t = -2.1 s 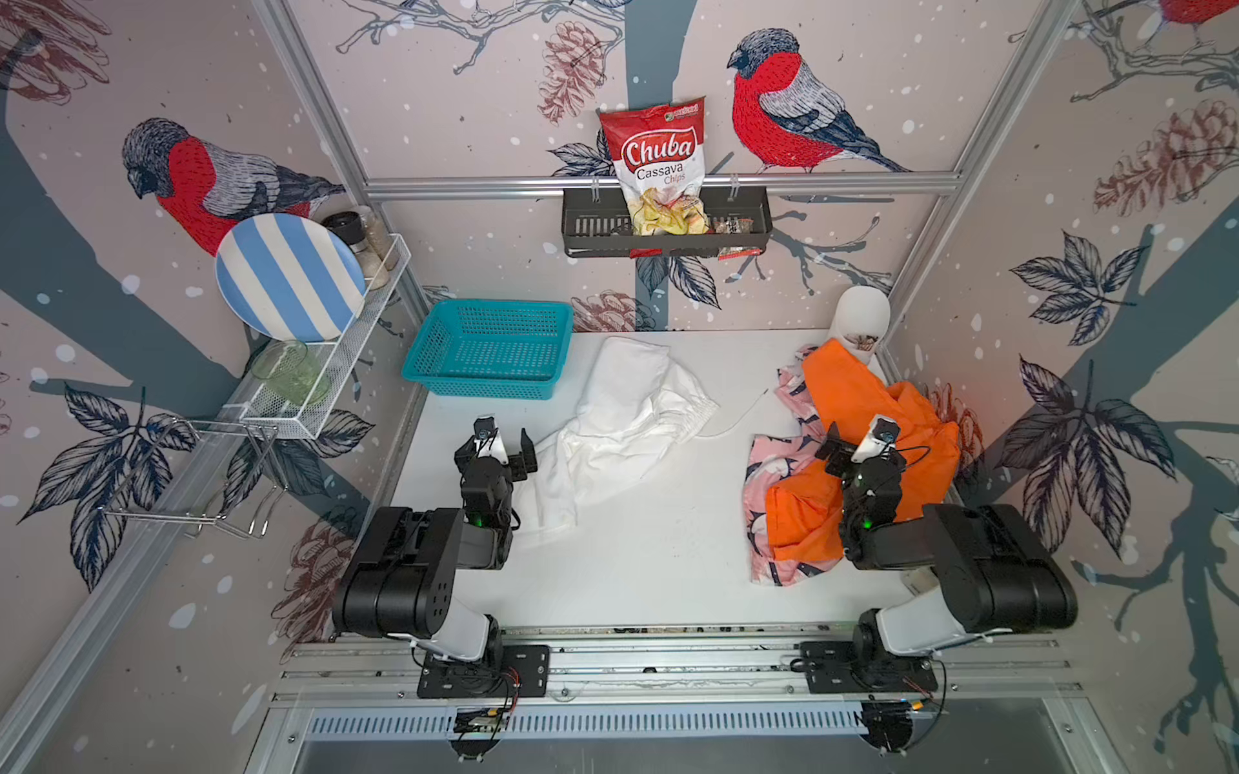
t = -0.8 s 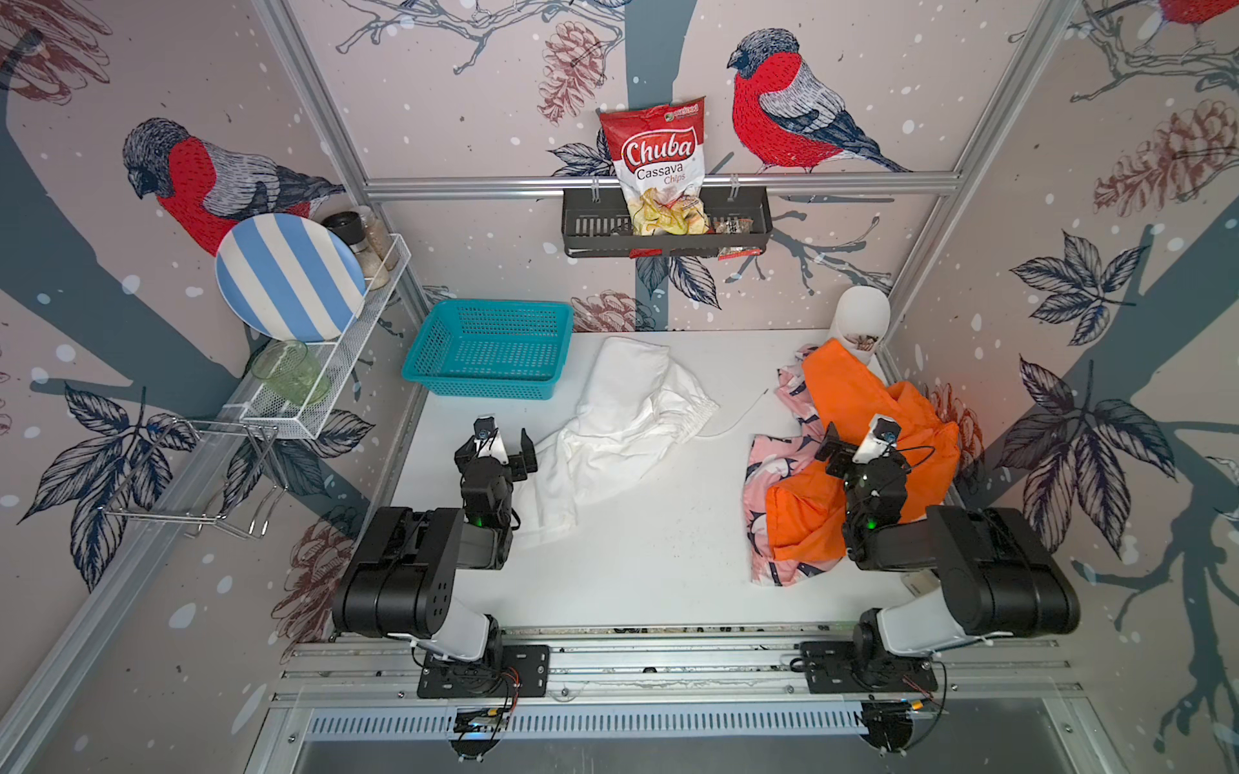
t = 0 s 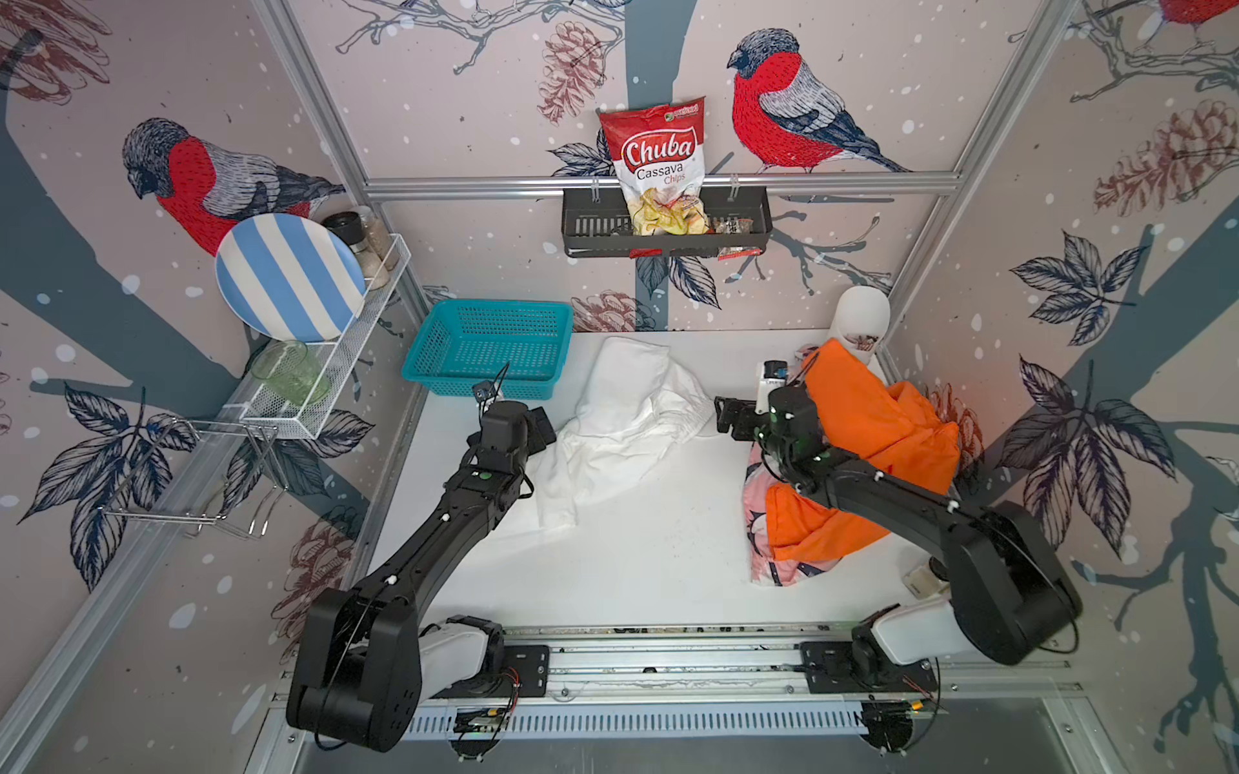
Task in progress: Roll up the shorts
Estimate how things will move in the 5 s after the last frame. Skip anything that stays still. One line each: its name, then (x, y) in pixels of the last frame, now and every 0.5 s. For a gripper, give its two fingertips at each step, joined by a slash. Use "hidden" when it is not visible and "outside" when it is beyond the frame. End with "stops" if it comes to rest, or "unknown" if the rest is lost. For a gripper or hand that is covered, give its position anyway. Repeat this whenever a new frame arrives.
white shorts: (612, 428) (612, 428) (632, 434) (651, 410) (648, 416) (641, 442) (639, 453) (643, 437) (670, 399) (647, 433) (647, 436)
robot's left gripper: (495, 430)/(538, 412) (527, 503)/(567, 486) (570, 490)/(571, 490) (537, 388)/(537, 388) (516, 392)/(516, 392) (496, 427)/(520, 415) (508, 527)/(539, 505) (531, 497)/(532, 496) (489, 391)/(489, 391) (511, 413)/(516, 410) (499, 449)/(525, 435)
robot's right gripper: (719, 399)/(759, 402) (668, 427)/(697, 434) (723, 422)/(725, 423) (766, 351)/(769, 352) (745, 372)/(763, 376) (737, 421)/(773, 429) (728, 428)/(762, 435) (733, 406)/(735, 406) (778, 309)/(780, 310) (753, 367)/(781, 373) (740, 400)/(767, 404)

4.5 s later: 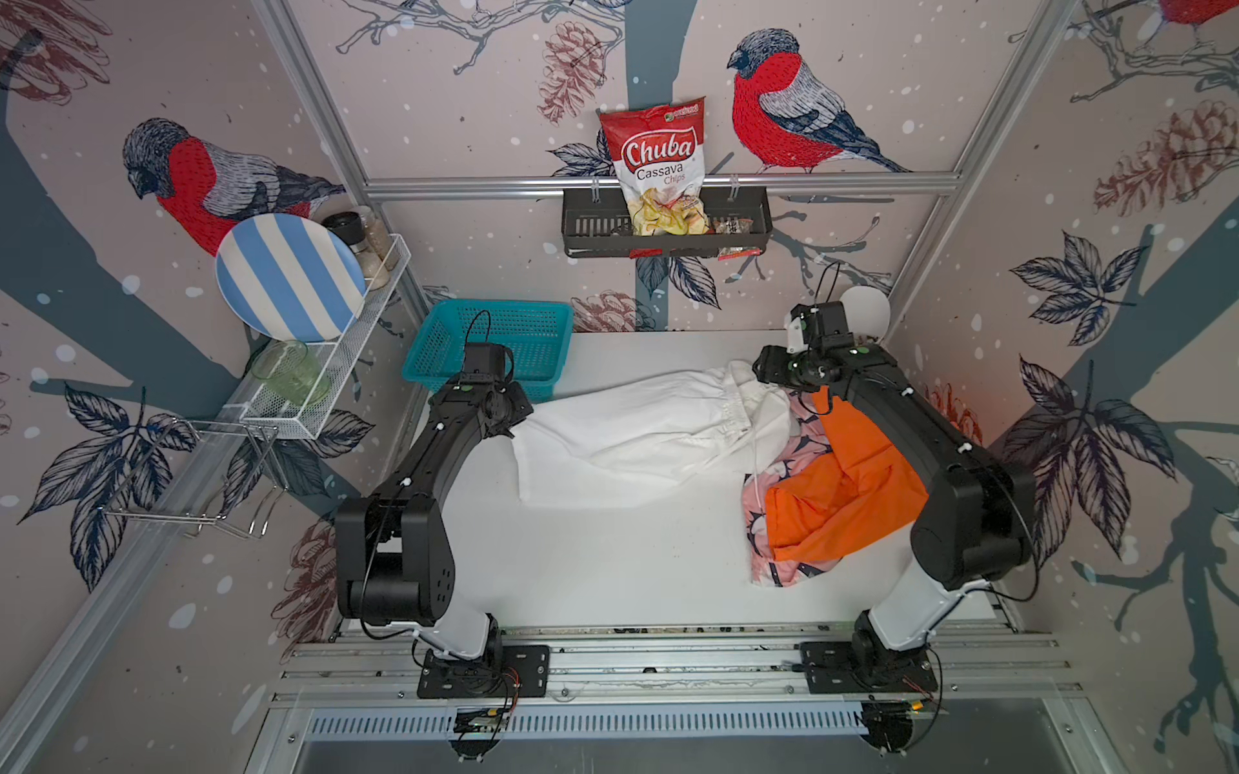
white shorts: (647, 433) (647, 436) (647, 437) (647, 437) (647, 437) (648, 435) (667, 365) (664, 339) (638, 372) (612, 404) (654, 397)
robot's left gripper: (511, 413)/(516, 410) (499, 449)/(525, 435) (509, 488)/(531, 475) (514, 474)/(532, 464) (514, 475)/(530, 466) (523, 470)/(525, 469) (506, 345)/(506, 345) (447, 162)/(447, 162) (296, 211)/(296, 211) (420, 198)/(420, 198) (510, 266)/(510, 266)
robot's right gripper: (753, 367)/(781, 373) (740, 400)/(767, 404) (728, 408)/(754, 411) (729, 415)/(740, 417) (730, 414)/(739, 415) (732, 413)/(736, 414) (757, 317)/(759, 317) (842, 173)/(843, 174) (826, 237)/(827, 237) (767, 302)/(768, 303) (755, 321)/(755, 322)

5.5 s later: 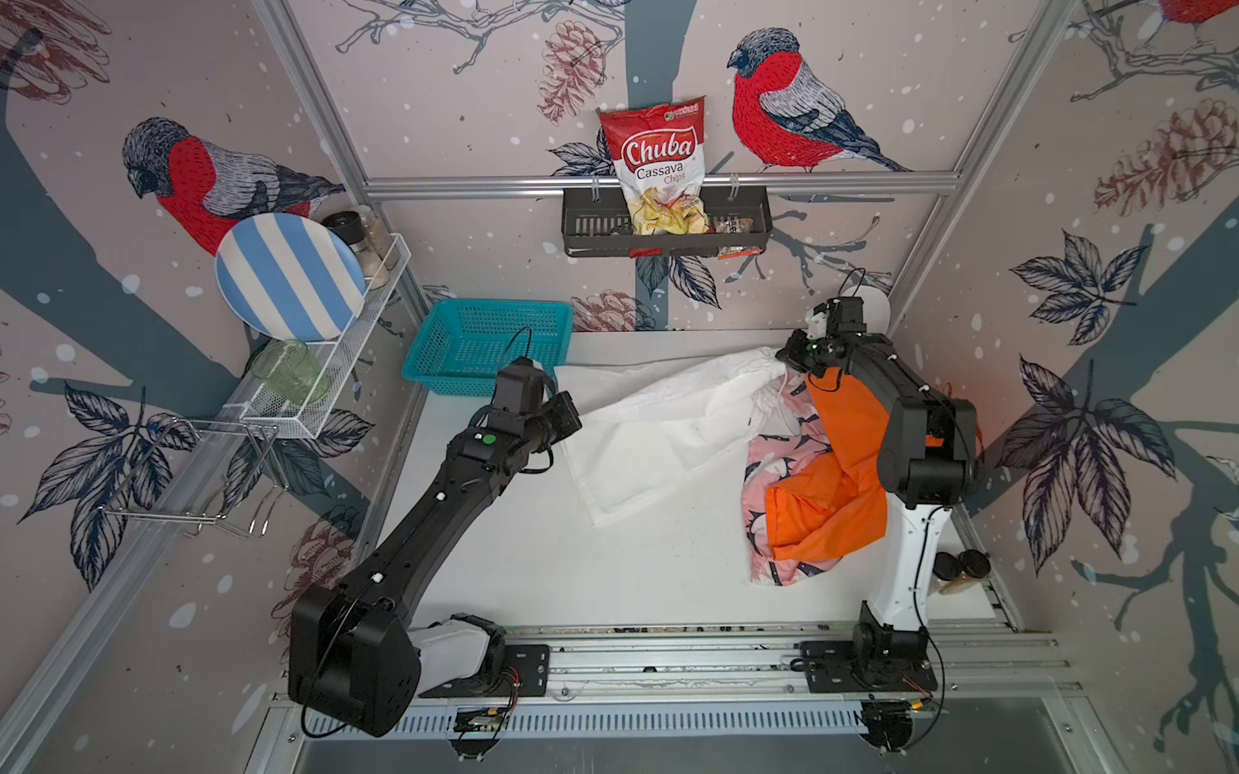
white shorts: (662, 424) (662, 428) (661, 433) (662, 432) (652, 438) (612, 456) (616, 448) (623, 468) (674, 466) (669, 443) (665, 435)
robot's left gripper: (573, 409)/(573, 409) (589, 470)/(589, 470) (584, 517)/(599, 509) (621, 492)/(636, 486) (590, 519)/(604, 511) (532, 513)/(548, 499) (565, 511)/(583, 500) (563, 491)/(580, 480) (616, 422)/(632, 415) (632, 360)/(647, 353) (632, 352)/(653, 345)
robot's right gripper: (777, 354)/(778, 355) (786, 369)/(787, 370) (790, 381)/(816, 393) (746, 375)/(765, 378) (687, 419)/(701, 419) (643, 431)/(661, 430) (702, 421)/(719, 421) (679, 501)/(697, 498) (682, 549)/(698, 549) (640, 498)/(658, 502) (681, 487)/(705, 491)

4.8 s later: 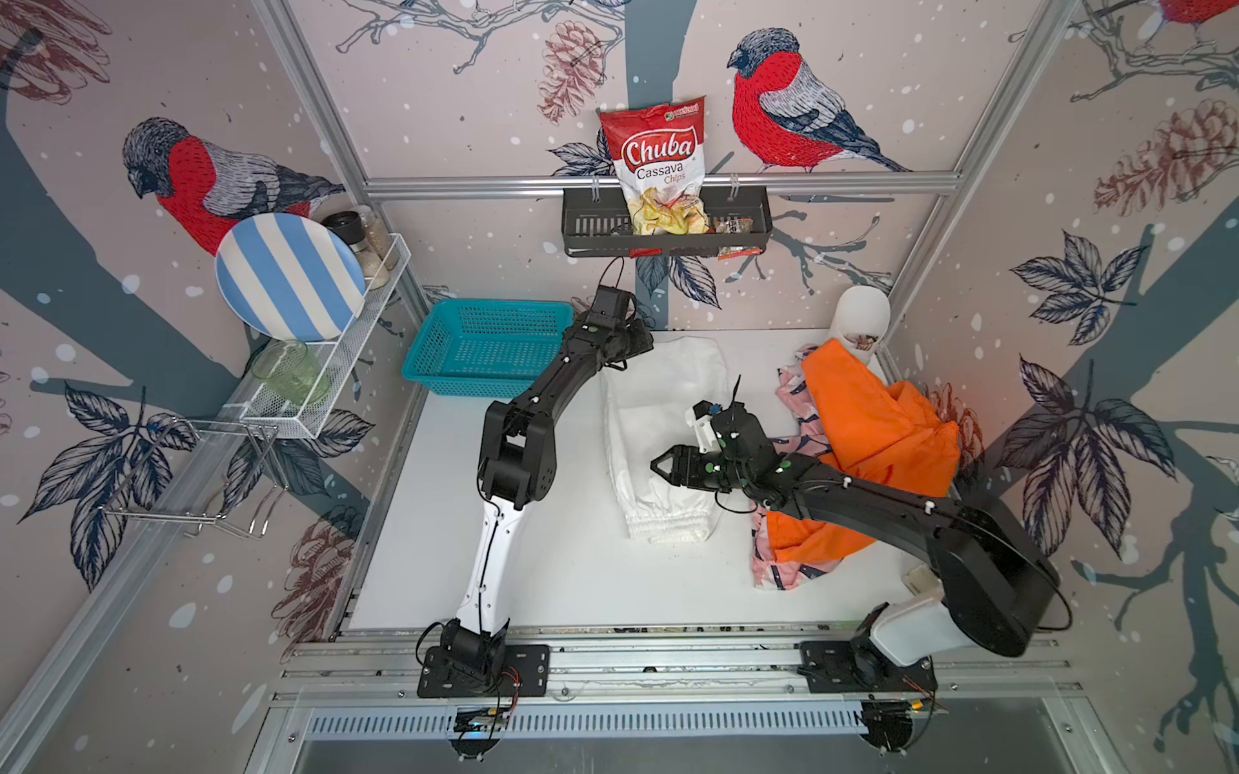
robot's left gripper: (635, 344)/(652, 337) (592, 445)/(615, 437) (593, 524)/(615, 514) (630, 491)/(631, 491) (653, 500)/(653, 500) (657, 520)/(658, 519) (657, 489)/(657, 489) (637, 533)/(637, 533) (646, 496)/(646, 496) (649, 493)/(650, 492) (654, 515)/(654, 515)
robot's right gripper: (651, 466)/(672, 470) (686, 524)/(705, 526) (678, 510)/(701, 515) (684, 527)/(705, 531) (682, 513)/(697, 520) (715, 508)/(740, 515) (675, 516)/(683, 521) (691, 511)/(713, 520) (662, 557)/(702, 520) (675, 532)/(706, 496) (696, 510)/(698, 508)

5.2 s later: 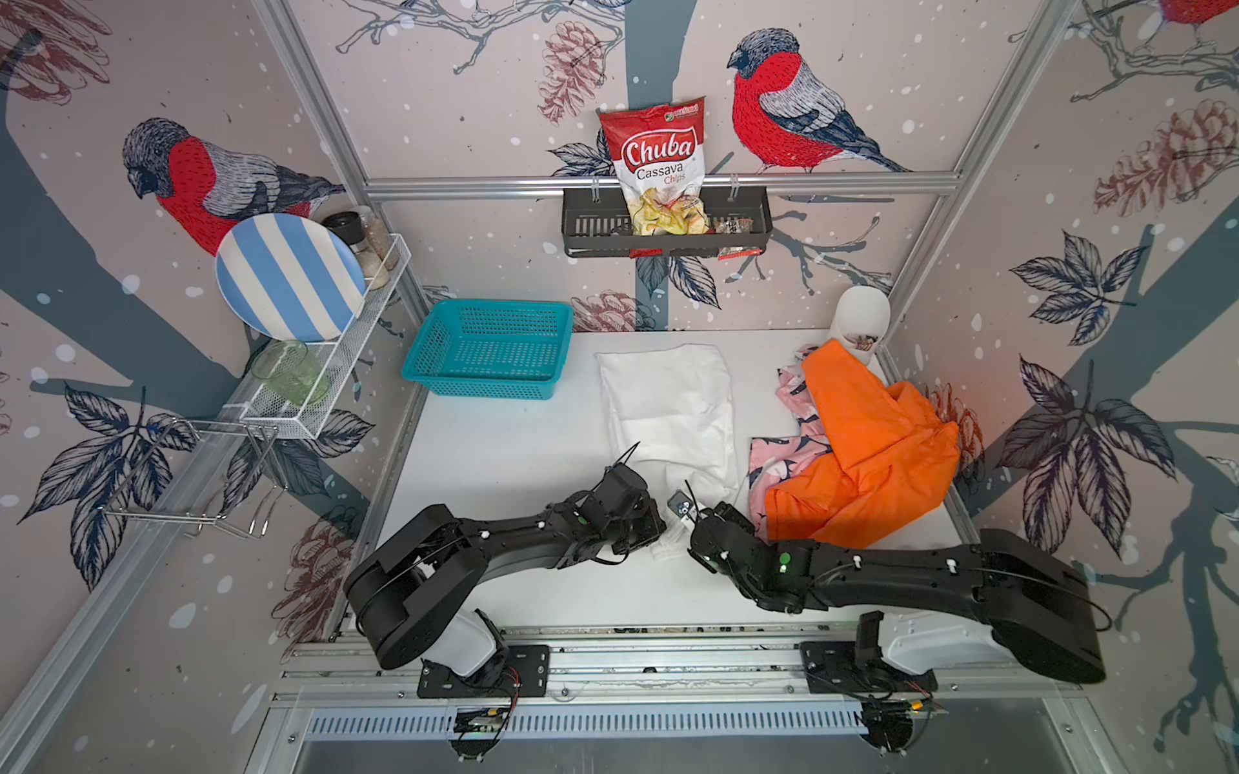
white shorts: (670, 445) (664, 448) (658, 451) (652, 455) (652, 455) (647, 459) (646, 455) (643, 453) (638, 454) stops
robot's left gripper: (663, 526)/(664, 526) (650, 531)/(650, 531) (631, 529)/(631, 528) (614, 537)/(620, 535) (604, 518)/(618, 513) (610, 546)/(620, 542) (608, 529)/(613, 527) (609, 526)/(614, 524) (605, 527)/(611, 525) (600, 532)/(606, 530) (592, 528)/(600, 524)
robot's right gripper: (697, 512)/(699, 509) (689, 522)/(703, 507) (687, 478)/(706, 471) (679, 536)/(687, 536) (655, 518)/(663, 517) (649, 552)/(657, 551) (649, 551)/(675, 514) (680, 562)/(683, 510) (650, 548)/(649, 518) (642, 566)/(640, 527) (632, 551)/(632, 548)

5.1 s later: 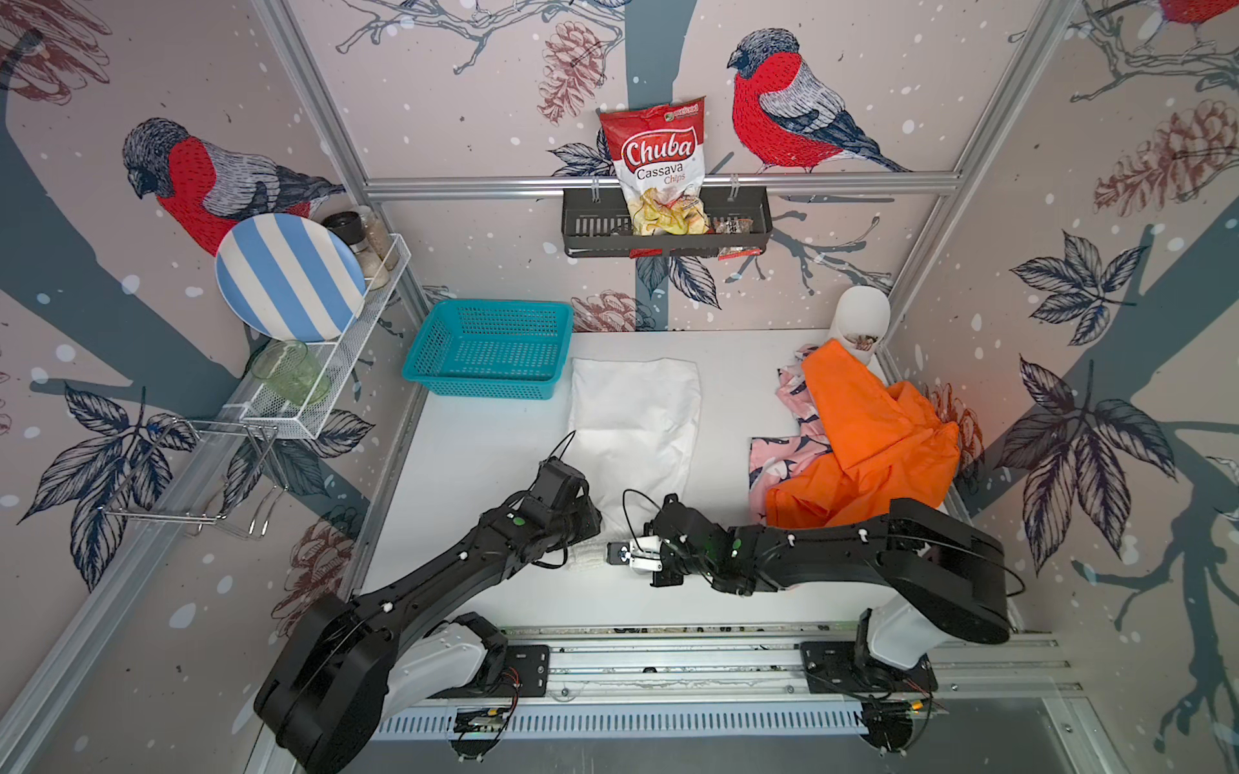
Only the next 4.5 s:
white shorts: (629, 457) (631, 451) (633, 446) (635, 445) (635, 444) (635, 443) (639, 446) (649, 457) (668, 480) (679, 475)
robot's left gripper: (585, 523)/(600, 516) (571, 501)/(592, 492) (584, 513)/(598, 507) (590, 517)/(596, 515) (591, 517)/(597, 515) (596, 516)/(601, 514) (598, 516)/(603, 515) (590, 516)/(596, 514) (570, 482)/(589, 475) (585, 508)/(610, 499)
robot's right gripper: (630, 551)/(630, 547) (623, 537)/(625, 534) (628, 527)/(630, 528) (637, 512)/(653, 513) (645, 529)/(674, 488) (651, 556)/(645, 506) (645, 522)/(640, 506) (628, 539)/(628, 536) (629, 561)/(631, 558) (653, 547)/(655, 547)

